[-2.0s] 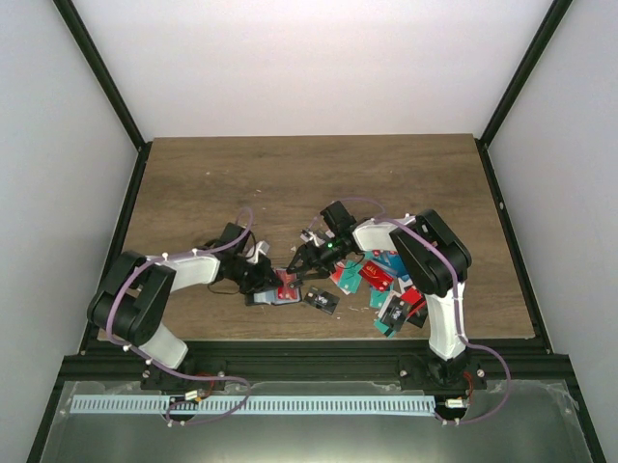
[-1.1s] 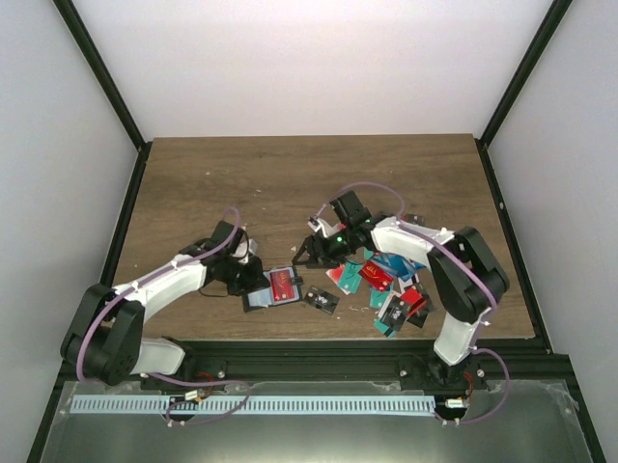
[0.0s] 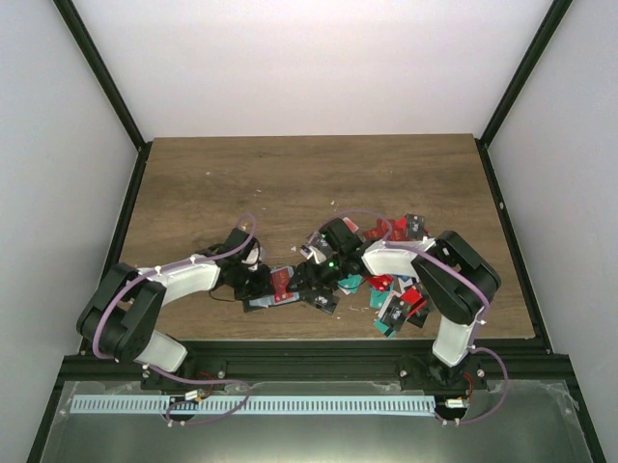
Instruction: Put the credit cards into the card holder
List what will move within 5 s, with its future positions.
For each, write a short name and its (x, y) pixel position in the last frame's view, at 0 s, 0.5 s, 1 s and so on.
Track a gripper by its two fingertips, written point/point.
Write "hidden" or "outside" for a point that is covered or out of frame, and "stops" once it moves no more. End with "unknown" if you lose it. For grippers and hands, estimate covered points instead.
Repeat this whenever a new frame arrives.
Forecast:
red VIP card: (282, 285) (282, 285) (282, 285) (280, 285) (278, 285) (264, 289) (257, 290) stops
robot's left gripper: (274, 292)/(274, 292) (275, 292)/(275, 292) (275, 292)/(275, 292) (273, 292)/(273, 292) (273, 292)/(273, 292) (262, 281)/(262, 281) (230, 274)/(232, 273) (245, 261)/(248, 259) (298, 257)/(301, 256) (320, 265)/(323, 265) (321, 269)/(324, 269)
robot's right gripper: (286, 291)/(299, 294) (284, 293)/(297, 296) (279, 291)/(292, 294) (273, 288)/(287, 290) (273, 285)/(287, 286) (264, 294)/(279, 294) (234, 296)/(249, 295) (255, 266)/(271, 263) (341, 262)/(375, 269) (373, 296)/(410, 306) (380, 306)/(415, 319)

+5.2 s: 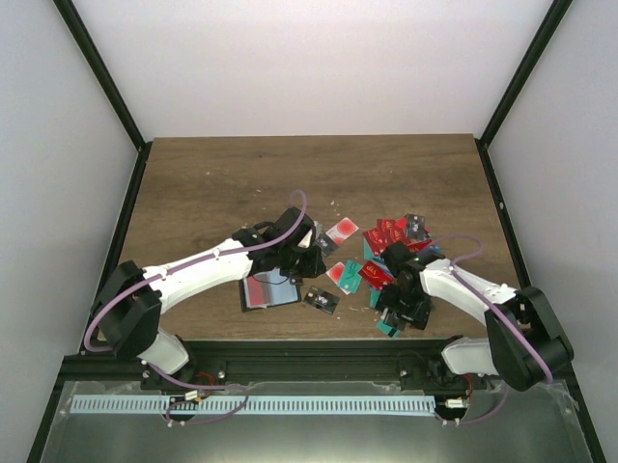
red card with black stripe: hidden hidden hidden (407, 300) (407, 300) (406, 300) (405, 302) (403, 303) (401, 302) (397, 303) (391, 306)
black VIP card: (396, 315) (399, 314) (383, 295) (362, 267) (354, 263) stops
teal card with black stripe: (391, 322) (394, 323) (390, 322) (389, 321) (389, 321) (389, 321) (389, 321) (389, 321) (389, 321) (385, 321) (377, 319)
robot's left gripper: (322, 270)/(325, 270) (322, 270)/(325, 270) (322, 270)/(325, 269) (330, 263)/(335, 262) (333, 255)/(339, 253) (325, 259)/(332, 257) (343, 269)/(350, 268) (359, 275)/(365, 274) (341, 282)/(347, 281) (337, 283)/(343, 282) (346, 272)/(352, 272)
robot's right gripper: (382, 312)/(410, 325) (388, 314)/(408, 324) (377, 299)/(395, 308) (353, 272)/(368, 278) (344, 262)/(359, 266) (342, 276)/(375, 272) (364, 275)/(398, 282) (387, 294)/(420, 313) (394, 298)/(412, 309) (388, 303)/(403, 312) (374, 303)/(402, 314)

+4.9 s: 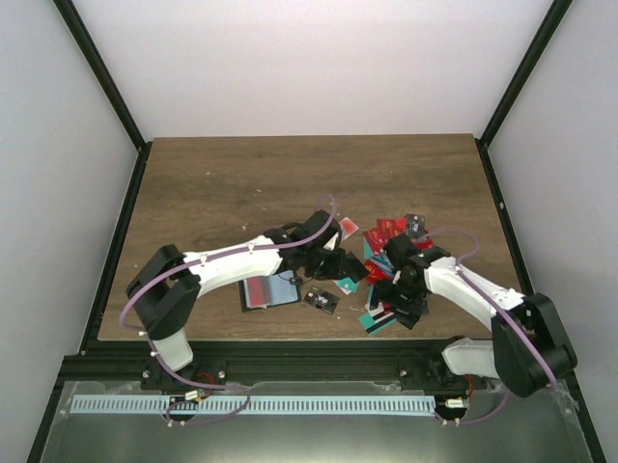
red card with black stripe: (390, 304) (395, 319) (397, 327) (396, 330) (395, 332) (392, 329) (389, 324) (389, 317) (389, 302) (352, 258) (308, 246)
robot's left gripper: (343, 273)/(350, 273) (348, 276)/(354, 276) (343, 281)/(349, 281) (341, 284)/(347, 284) (369, 298)/(374, 298) (375, 296)/(380, 297) (370, 301)/(374, 301) (370, 301)/(374, 302) (369, 291)/(373, 292) (326, 228)/(333, 228) (277, 216)/(285, 220)
robot's right gripper: (370, 308)/(397, 318) (402, 288)/(426, 301) (377, 300)/(399, 307) (368, 306)/(399, 317) (375, 320)/(408, 341) (380, 325)/(407, 353) (381, 325)/(394, 341) (390, 329)/(395, 335) (393, 309)/(393, 310) (358, 267)/(359, 267) (322, 257)/(322, 257)

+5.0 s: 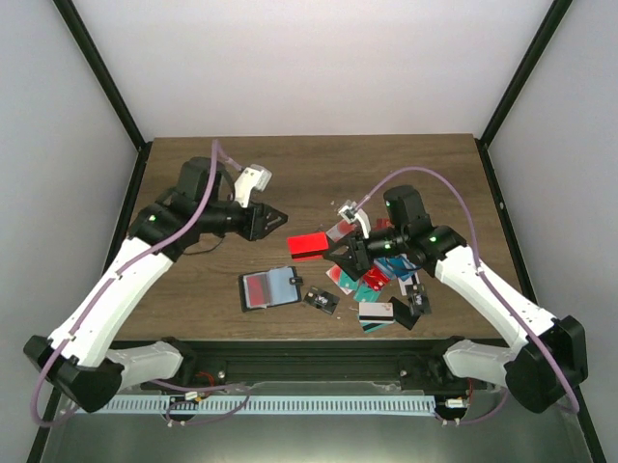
red card with black stripe: (308, 246) (297, 270) (291, 282) (292, 281) (292, 281) (286, 276) (275, 267) (264, 276) (261, 280) stops
robot's left gripper: (278, 215)/(286, 218) (281, 244)/(285, 252) (286, 268)/(288, 275) (284, 276)/(286, 283) (286, 271)/(288, 279) (290, 279)/(290, 280) (281, 265)/(282, 265) (259, 277)/(260, 277) (261, 278)/(261, 278) stops
robot's right gripper: (323, 256)/(324, 256) (316, 275)/(316, 274) (310, 284)/(310, 283) (310, 283)/(310, 283) (310, 284)/(310, 284) (311, 283)/(311, 283) (312, 283)/(323, 250) (305, 267)/(321, 261) (301, 274)/(311, 273) (299, 279)/(309, 279) (298, 284)/(308, 285)

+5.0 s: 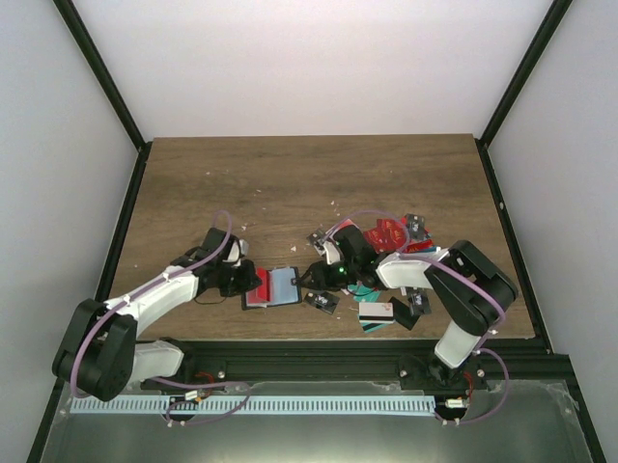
red VIP card: (257, 289) (258, 288) (258, 288) (259, 287) (259, 287) (259, 287) (259, 287) (261, 287) (265, 286) stops
red card with black stripe: (260, 284) (263, 281) (263, 283) (266, 283) (267, 283) (267, 285) (265, 286) (267, 286) (274, 286) (277, 287) (279, 288)
robot's left gripper: (261, 282)/(261, 282) (263, 279)/(263, 279) (264, 282)/(264, 281) (267, 281)/(267, 281) (269, 282)/(269, 282) (267, 284)/(268, 284) (266, 285)/(266, 285) (267, 287)/(267, 287) (275, 287)/(276, 286) stops

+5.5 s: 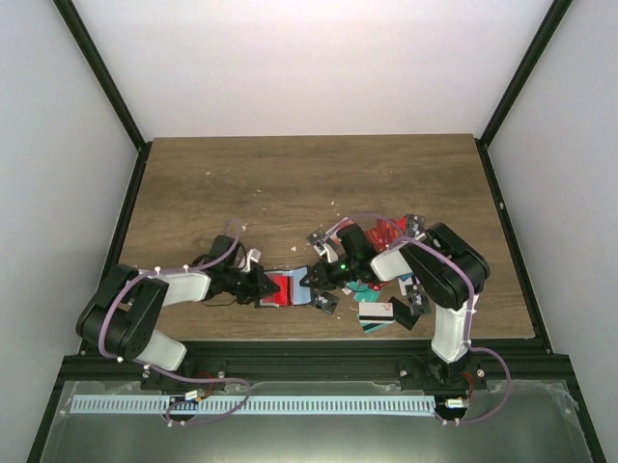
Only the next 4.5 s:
red card with black stripe: (280, 290) (283, 285) (283, 285) (286, 285) (292, 284) (295, 284) (296, 284) stops
robot's left gripper: (279, 289)/(280, 289) (282, 283)/(282, 283) (281, 283)/(282, 283) (284, 286)/(285, 286) (290, 285)/(290, 284) (291, 284)/(292, 284) (292, 284)/(292, 284) (301, 284)/(301, 284) (298, 286)/(301, 284) (285, 290)/(297, 286)
robot's right gripper: (301, 284)/(303, 285) (301, 284)/(303, 285) (301, 284)/(303, 285) (301, 284)/(303, 285) (302, 280)/(308, 282) (314, 269)/(321, 268) (316, 281)/(318, 281) stops

